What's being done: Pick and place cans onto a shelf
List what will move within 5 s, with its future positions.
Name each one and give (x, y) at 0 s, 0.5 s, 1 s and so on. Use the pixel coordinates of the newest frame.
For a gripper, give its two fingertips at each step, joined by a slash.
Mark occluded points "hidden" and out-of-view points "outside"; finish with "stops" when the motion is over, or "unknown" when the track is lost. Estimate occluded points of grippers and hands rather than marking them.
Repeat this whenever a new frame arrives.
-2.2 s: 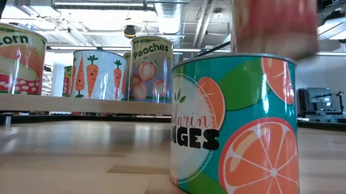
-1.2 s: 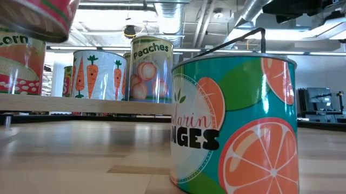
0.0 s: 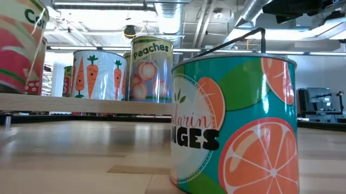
robot's left gripper: outside outside (20, 17)/(14, 14) (26, 22)/(20, 19) outside outside (105, 16)/(105, 16) (97, 32)/(97, 32) (91, 39)/(91, 39) (89, 45)/(89, 45) (90, 44)/(90, 44)
robot's right gripper: (267, 6)/(266, 6) (267, 6)/(266, 6) (271, 2)/(270, 3) (271, 2)/(270, 2) (271, 2)/(270, 2) outside outside outside outside outside outside/(258, 11)

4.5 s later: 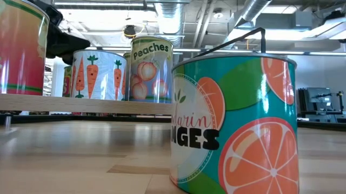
teal mandarin oranges can: (235, 128) (237, 128) (241, 128) (246, 124) (220, 102) (195, 80) (198, 89) stops
robot's right gripper: outside outside/(258, 11) (341, 81)/(276, 82) (318, 74)/(316, 75) (213, 42)/(212, 42) (204, 64)/(203, 65) (205, 79)/(204, 79) (204, 80)/(201, 80) (207, 71)/(202, 71) (217, 7)/(215, 9) outside

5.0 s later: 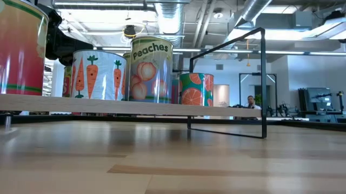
robot's left gripper: (92, 49)/(92, 49) (93, 49)/(93, 49) (93, 50)/(93, 50) (93, 50)/(93, 50) (92, 49)/(92, 48) (93, 53)/(93, 53) (93, 57)/(93, 57) stops
robot's right gripper: outside (251, 18)/(251, 18) (268, 35)/(268, 35) (267, 50)/(267, 50) (264, 59)/(264, 59) (263, 61)/(263, 61) stops

